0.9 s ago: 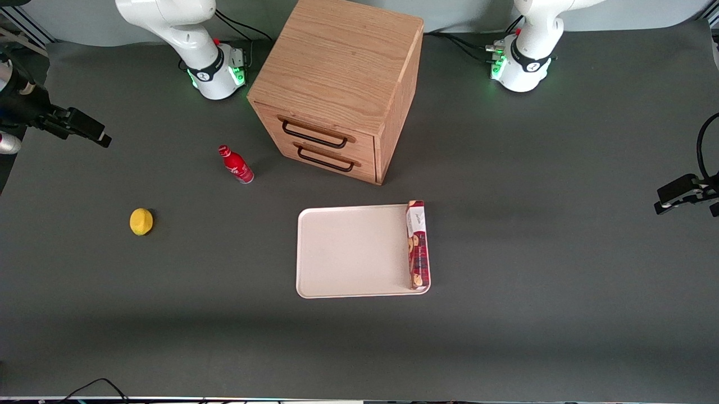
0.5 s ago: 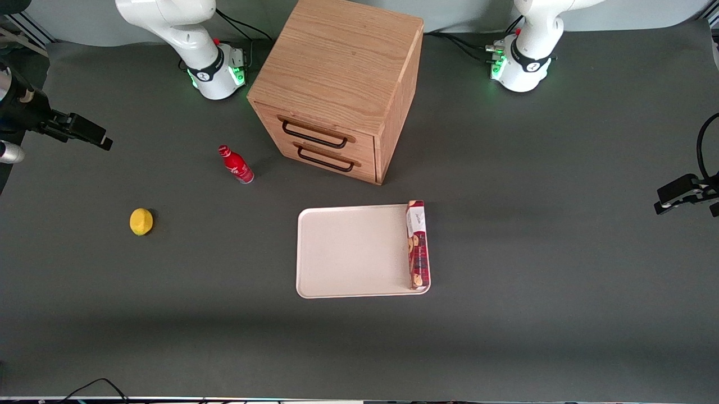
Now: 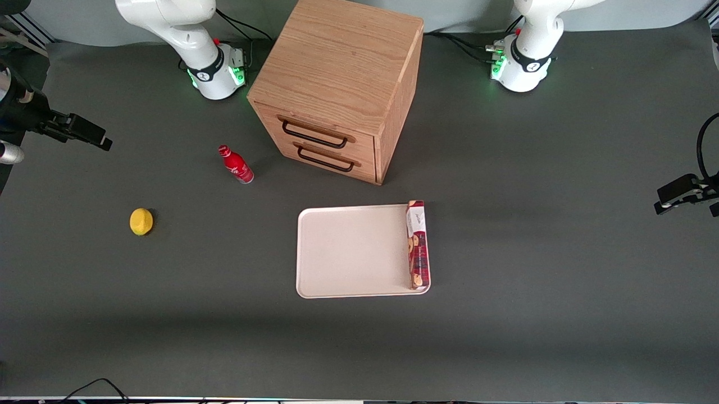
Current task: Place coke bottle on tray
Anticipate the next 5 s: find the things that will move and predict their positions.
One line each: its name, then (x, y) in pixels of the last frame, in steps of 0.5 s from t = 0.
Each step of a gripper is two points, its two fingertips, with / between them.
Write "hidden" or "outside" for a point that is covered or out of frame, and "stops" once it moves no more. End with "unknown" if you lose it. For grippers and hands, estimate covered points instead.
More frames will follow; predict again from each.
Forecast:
red coke bottle: (237, 166) (237, 166) (237, 166) (237, 166) (237, 166) (237, 166) (231, 165) (211, 166) (205, 177) (277, 218) (310, 240)
gripper: (71, 139)/(110, 147) (71, 140)/(110, 147) (112, 124)/(152, 128) (190, 137)/(223, 141) (206, 149)/(235, 153) (218, 150)/(236, 154) (223, 152)/(233, 153) (185, 145)/(197, 147) (170, 155)/(184, 156) (267, 207)/(280, 210) (303, 228)/(314, 233)

